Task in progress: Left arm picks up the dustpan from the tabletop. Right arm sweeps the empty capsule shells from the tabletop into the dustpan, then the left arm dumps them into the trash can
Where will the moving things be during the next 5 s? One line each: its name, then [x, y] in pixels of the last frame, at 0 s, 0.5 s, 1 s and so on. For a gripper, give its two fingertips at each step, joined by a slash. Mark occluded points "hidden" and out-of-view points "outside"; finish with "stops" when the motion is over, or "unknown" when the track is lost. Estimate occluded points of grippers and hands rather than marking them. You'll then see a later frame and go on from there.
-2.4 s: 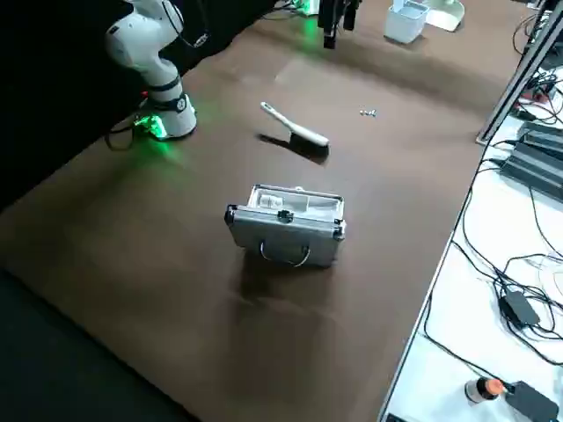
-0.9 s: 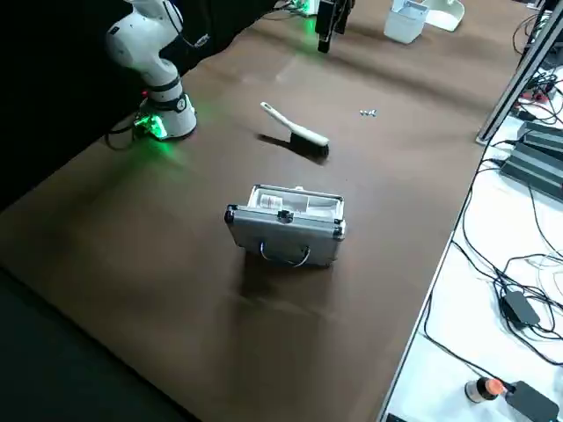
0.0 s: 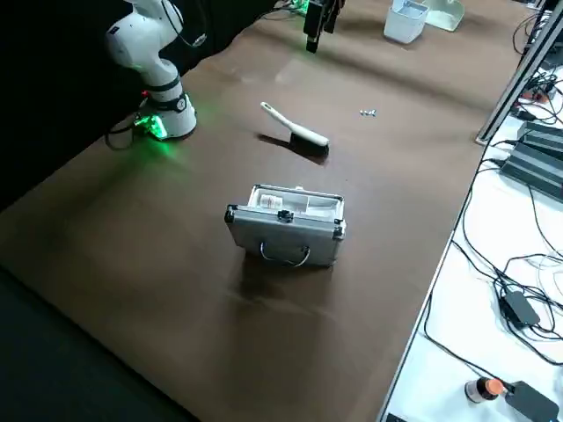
pale green dustpan: [442, 11] [442, 11] [442, 11] [442, 11] [442, 11] [440, 9] [438, 6] hidden hidden hidden [424, 0]
robot's right gripper: [313, 48]/[329, 31] [312, 70]/[327, 50] [300, 96]/[314, 75] [293, 111]/[305, 91] [290, 114]/[301, 95] [289, 111]/[299, 95] [283, 125]/[293, 110] [281, 126]/[290, 112] [277, 123]/[286, 110] stops

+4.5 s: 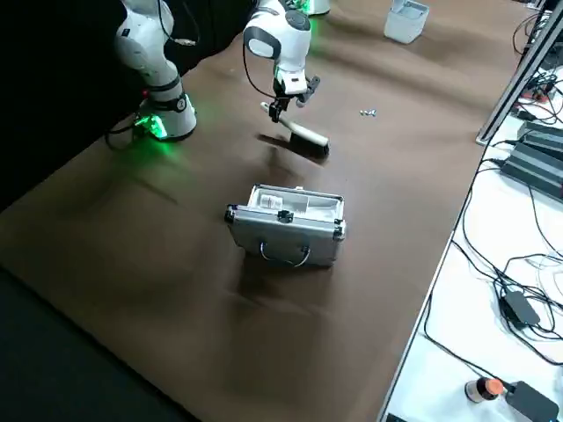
white hand brush with black bristles: [299, 132] [299, 132] [299, 132] [299, 132] [299, 132] [299, 130] [299, 129] [301, 129] [315, 123] [329, 117] [344, 111]
pale green dustpan: hidden [424, 0] [410, 19] [402, 38] [395, 56] [388, 67] [383, 76] [383, 81] [382, 83] stops
robot's left gripper: outside outside outside [427, 20]/[420, 18] [419, 30]/[412, 28] [413, 40]/[406, 38] [407, 50]/[400, 48] [407, 54]/[400, 52] [407, 56]/[400, 55] stops
robot's right gripper: [276, 121]/[284, 110] [275, 121]/[282, 112] [275, 121]/[281, 113] [274, 121]/[280, 114] [273, 122]/[278, 116] [274, 121]/[278, 116] [274, 121]/[278, 116] [276, 121]/[279, 116] [284, 116]/[288, 112] [299, 103]/[303, 98] [320, 97]/[324, 93]

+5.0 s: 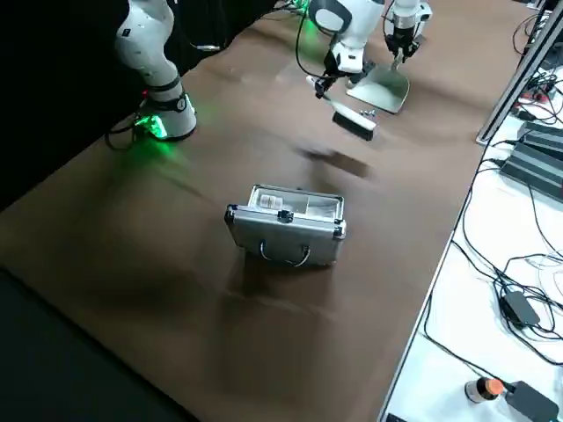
white hand brush with black bristles: [344, 111] [353, 112] [354, 113] [354, 113] [357, 110] [360, 108] [361, 103] [363, 97] [366, 89] [369, 82] [372, 76]
robot's right gripper: [320, 97]/[324, 93] [331, 100]/[334, 97] [330, 102]/[334, 99] [331, 101]/[334, 98] [336, 99]/[339, 96] [337, 97]/[341, 94] [340, 94]/[343, 91] [341, 86]/[344, 84] [341, 79]/[345, 77] [345, 72]/[349, 69] [350, 68]/[353, 65]

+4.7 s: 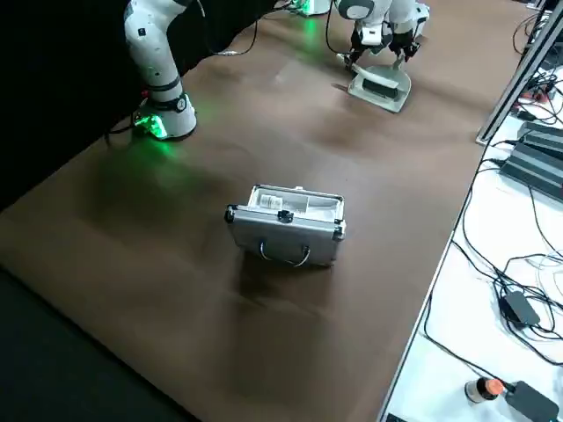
white hand brush with black bristles: [370, 78] [374, 75] [378, 72] [378, 75] [377, 80] [369, 104] [359, 130] [345, 139] [326, 131] [305, 121] [301, 121]
pale green dustpan: [382, 85] [381, 85] [381, 85] [381, 81] [382, 75] [400, 56] [421, 34] [445, 7] hidden hidden hidden
robot's left gripper: [408, 58]/[401, 56] [408, 58]/[401, 56] [408, 58]/[401, 56] [409, 58]/[402, 56] [407, 57]/[400, 54] [416, 48]/[408, 46] [437, 25]/[429, 22] outside outside outside outside
robot's right gripper: [348, 69]/[352, 66] [349, 69]/[352, 65] [354, 60]/[358, 56] [359, 53]/[363, 49] [353, 60]/[357, 55] [332, 94]/[337, 89] [327, 111]/[333, 105] [318, 120]/[324, 115] [291, 115]/[296, 110] [276, 104]/[279, 99] [271, 113]/[274, 108]

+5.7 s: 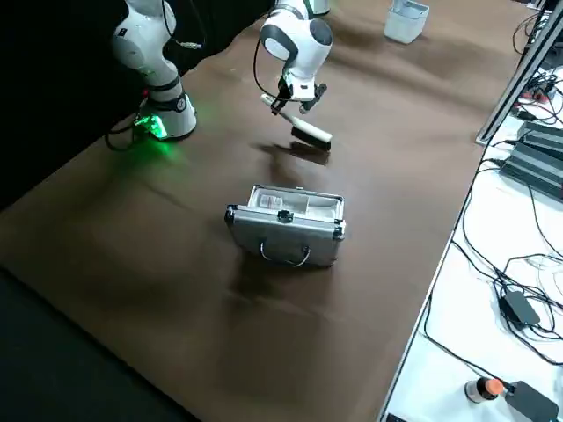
robot's right gripper: [275, 113]/[279, 109] [277, 116]/[281, 112] [276, 119]/[280, 115] [275, 120]/[279, 115] [275, 121]/[281, 114] [281, 117]/[291, 104] [312, 100]/[324, 84] [343, 77]/[361, 56] [343, 49]/[362, 31] [321, 34]/[341, 16] [323, 34]/[343, 15]

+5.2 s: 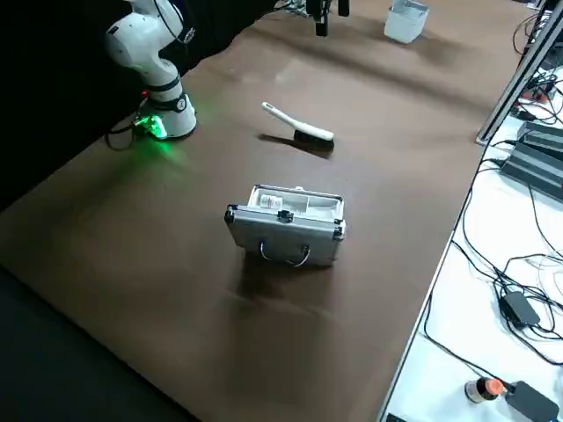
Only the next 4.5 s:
robot's right gripper: [324, 34]/[344, 15] [316, 37]/[338, 19] [311, 38]/[333, 20] stops

